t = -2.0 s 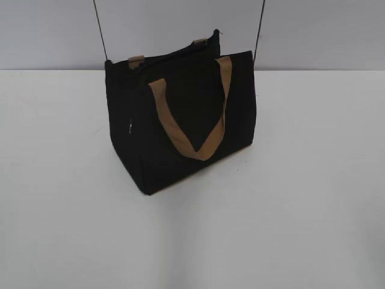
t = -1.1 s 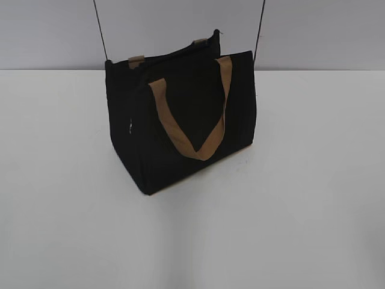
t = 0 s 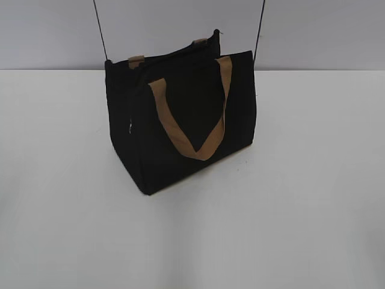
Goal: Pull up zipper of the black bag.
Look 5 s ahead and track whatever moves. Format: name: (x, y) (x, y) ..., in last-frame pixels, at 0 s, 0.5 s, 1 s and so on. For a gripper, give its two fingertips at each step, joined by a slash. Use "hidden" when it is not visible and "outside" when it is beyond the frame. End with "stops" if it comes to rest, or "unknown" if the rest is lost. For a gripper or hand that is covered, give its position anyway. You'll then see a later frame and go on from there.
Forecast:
robot's left gripper: outside outside outside/(22, 88) (65, 128)/(91, 134) (103, 149)/(123, 157) (117, 135)/(135, 143) (125, 129)/(141, 136) (132, 137)/(144, 143) (134, 139)/(142, 143) (138, 141)/(139, 141) (125, 131)/(125, 132)

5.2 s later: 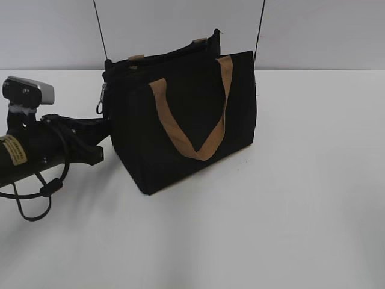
robot's left gripper: (111, 124)/(112, 124) (86, 88)/(87, 89) (68, 66)/(69, 67) (68, 61)/(69, 62) (68, 60)/(70, 61) (68, 59)/(69, 59) (68, 53)/(69, 54) (68, 52)/(69, 52) (68, 52)/(69, 52) (68, 58)/(69, 59) (67, 69)/(68, 70)
robot's right gripper: outside outside/(317, 88) (384, 145)/outside (293, 118)/(310, 104) (193, 85)/(210, 73) (131, 78)/(148, 67) (120, 92)/(137, 81) (105, 94)/(123, 82) (111, 92)/(121, 86) (116, 86)/(116, 86) (132, 80)/(132, 80)

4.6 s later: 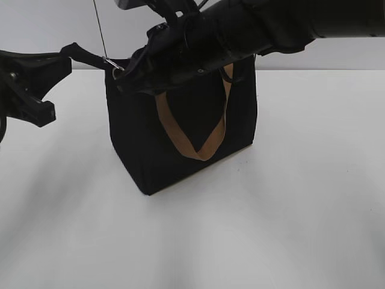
robot's left gripper: (68, 60)/(69, 61) (66, 72)/(68, 72) (65, 80)/(66, 80) (65, 82)/(67, 83) (63, 82)/(65, 83) (62, 85)/(64, 86) (62, 87)/(63, 87) (62, 84)/(63, 85) (63, 84)/(64, 84) (62, 87)/(76, 91) (35, 116)/(59, 117)
robot's right gripper: (121, 84)/(121, 84) (137, 76)/(137, 76) (151, 58)/(151, 58) (174, 49)/(174, 49) (192, 42)/(192, 42) (210, 36)/(210, 36) (233, 30)/(233, 30) (230, 37)/(230, 37) (219, 46)/(234, 42) (219, 48)/(236, 42) (241, 56)/(259, 47)

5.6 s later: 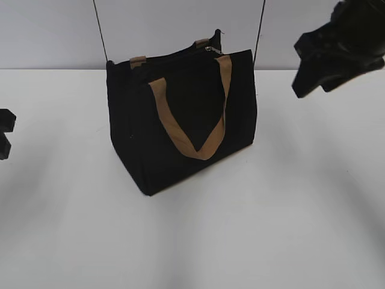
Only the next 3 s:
robot's left gripper: outside/(18, 147) outside/(16, 152) outside outside outside stops
robot's right gripper: (291, 96)/(314, 91) (346, 111)/(375, 107) outside outside stops

